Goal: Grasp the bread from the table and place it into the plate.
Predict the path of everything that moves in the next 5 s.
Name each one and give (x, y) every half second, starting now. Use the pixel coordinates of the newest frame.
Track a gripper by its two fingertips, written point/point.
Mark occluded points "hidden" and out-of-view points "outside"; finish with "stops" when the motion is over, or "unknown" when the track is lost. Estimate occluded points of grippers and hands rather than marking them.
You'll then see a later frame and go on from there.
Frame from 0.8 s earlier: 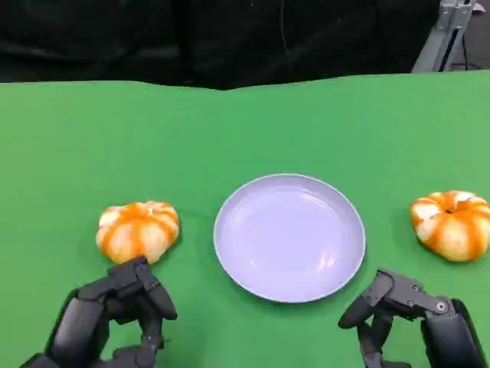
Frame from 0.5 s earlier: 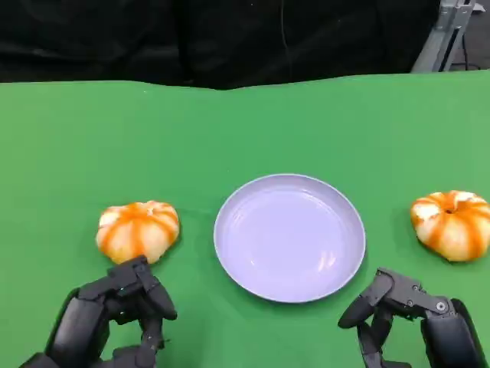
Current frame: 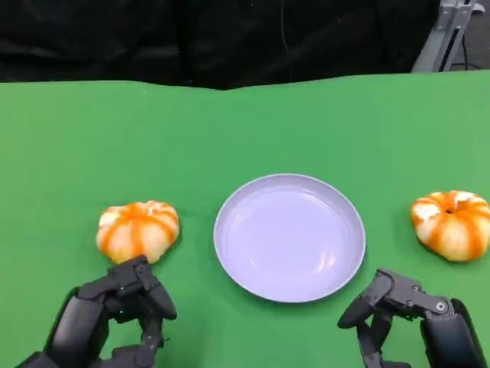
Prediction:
orange striped bread: (138, 232) (138, 232) (138, 232) (138, 232) (143, 229) (157, 217) (193, 196) (240, 200) (271, 221) (278, 244) (272, 249)
left gripper: (152, 313)/(171, 317) (161, 299)/(172, 243) (150, 265)/(152, 193) (146, 257)/(146, 197) (144, 253)/(150, 205) (153, 244)/(163, 201) (189, 228)/(196, 178) (236, 232)/(246, 181) (264, 247)/(283, 189) (270, 258)/(301, 186) (267, 248)/(297, 160)
right gripper: (361, 322)/(340, 325) (358, 320)/(336, 323) (357, 320)/(335, 323) (356, 322)/(335, 325) (355, 322)/(334, 326) (354, 323)/(333, 326) (354, 322)/(333, 326) stops

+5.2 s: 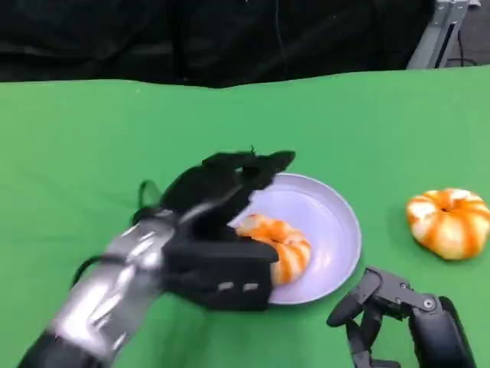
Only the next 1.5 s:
left gripper: (264, 247)/(294, 155) (220, 267)/(225, 188) (197, 281)/(205, 233) (175, 296)/(185, 279)
right gripper: (351, 321)/(329, 324) (355, 323)/(334, 326) (359, 324)/(337, 328) (362, 326)/(341, 329)

